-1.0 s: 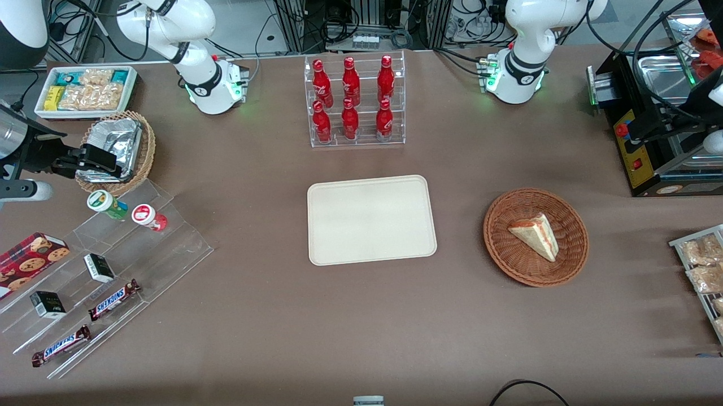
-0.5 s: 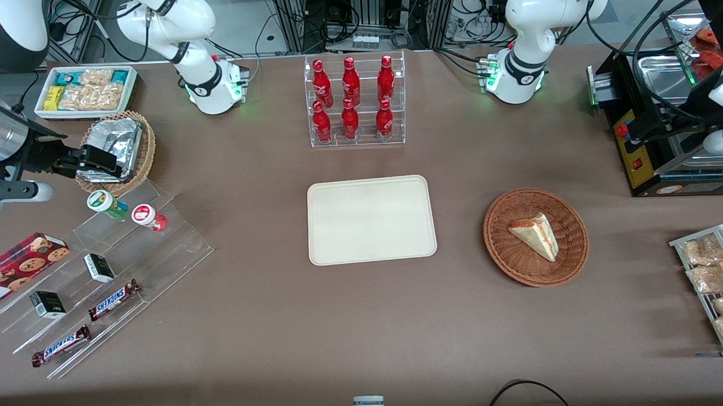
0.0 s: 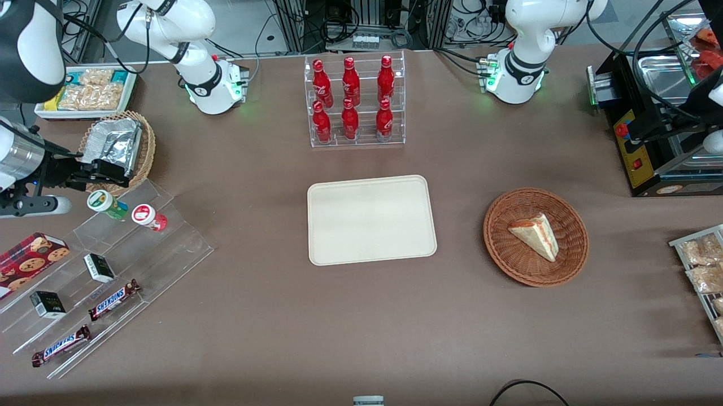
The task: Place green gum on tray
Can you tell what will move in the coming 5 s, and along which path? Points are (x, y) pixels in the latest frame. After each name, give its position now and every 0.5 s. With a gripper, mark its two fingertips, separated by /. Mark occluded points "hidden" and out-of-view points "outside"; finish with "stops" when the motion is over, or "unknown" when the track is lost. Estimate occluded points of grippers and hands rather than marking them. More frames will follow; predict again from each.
green gum canister: (107, 204) (107, 204) (107, 204) (107, 204) (107, 204) (107, 204) (107, 204) (113, 203) (147, 197) (180, 190) hidden
gripper: (87, 188)/(127, 184) (83, 198)/(120, 186) (75, 206)/(110, 189) (77, 208)/(110, 190) (84, 207)/(116, 190) (86, 208)/(118, 191) (96, 208)/(116, 197) (91, 205)/(111, 193) (98, 197)/(119, 185) (154, 191)/(177, 181) (227, 183)/(250, 178)

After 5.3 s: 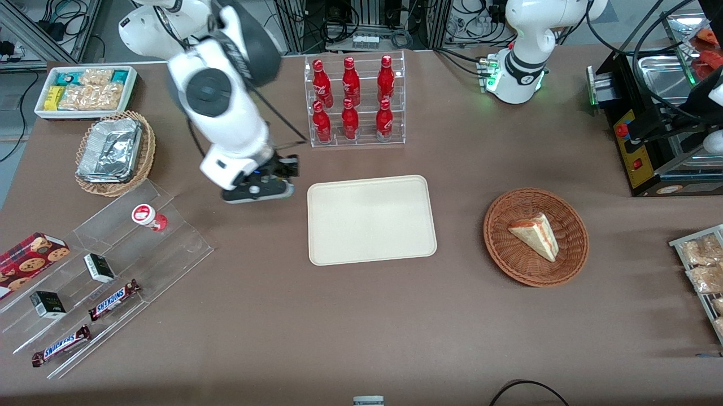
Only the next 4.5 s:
gripper: (266, 183)/(288, 180) (320, 196)/(341, 195) (354, 202)/(373, 202) (360, 206)/(379, 205) (364, 206)/(382, 205) (362, 204)/(386, 203) (342, 211)/(374, 211) (293, 202)/(329, 204) (182, 179)/(222, 179) (92, 166)/(132, 165)

